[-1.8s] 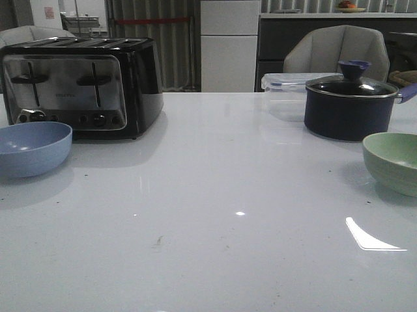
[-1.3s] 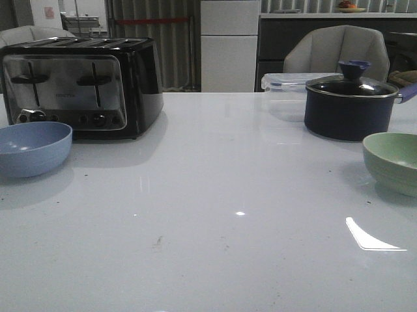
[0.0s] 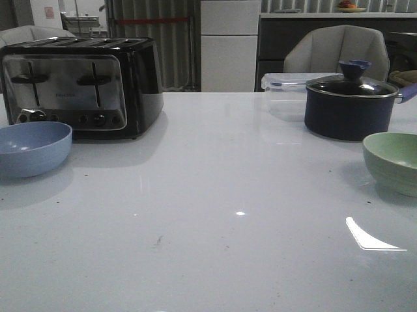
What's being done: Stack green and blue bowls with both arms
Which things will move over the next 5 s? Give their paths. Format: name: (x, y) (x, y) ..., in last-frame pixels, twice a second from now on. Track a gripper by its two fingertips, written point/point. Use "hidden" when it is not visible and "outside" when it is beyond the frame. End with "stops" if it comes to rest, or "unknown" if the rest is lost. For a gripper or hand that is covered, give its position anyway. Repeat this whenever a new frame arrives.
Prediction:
green bowl: (411, 164) (411, 164) (411, 164) (411, 164) (411, 164) (411, 164) (411, 164) (413, 164) (414, 159) (369, 115) (263, 128)
robot's right gripper: outside outside outside outside outside outside outside outside outside outside (267, 130)/(280, 131)

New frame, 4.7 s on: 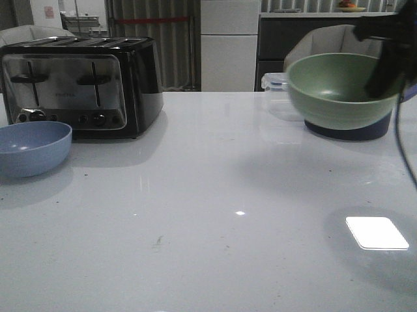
green bowl: (343, 91) (220, 148) (214, 177) (215, 190) (216, 198) stops
robot's left gripper: outside outside outside outside outside outside outside outside outside outside outside/(2, 160)
robot's right gripper: (364, 99)/(378, 100) (247, 153)/(260, 154) (243, 183)/(256, 184) (236, 185)/(264, 186) (260, 65)/(290, 68) (384, 53)/(411, 48) outside outside stops

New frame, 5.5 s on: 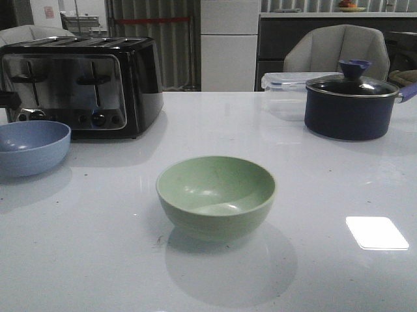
blue bowl: (25, 148) (38, 87) (118, 54) (194, 115) (214, 160) (217, 174) (220, 183) stops
robot's left gripper: outside outside (80, 46)/(88, 46) (165, 111)/(172, 111) (179, 157)/(186, 158) (180, 172)/(187, 173) (170, 176)/(198, 181) (148, 59)/(177, 59) outside outside outside

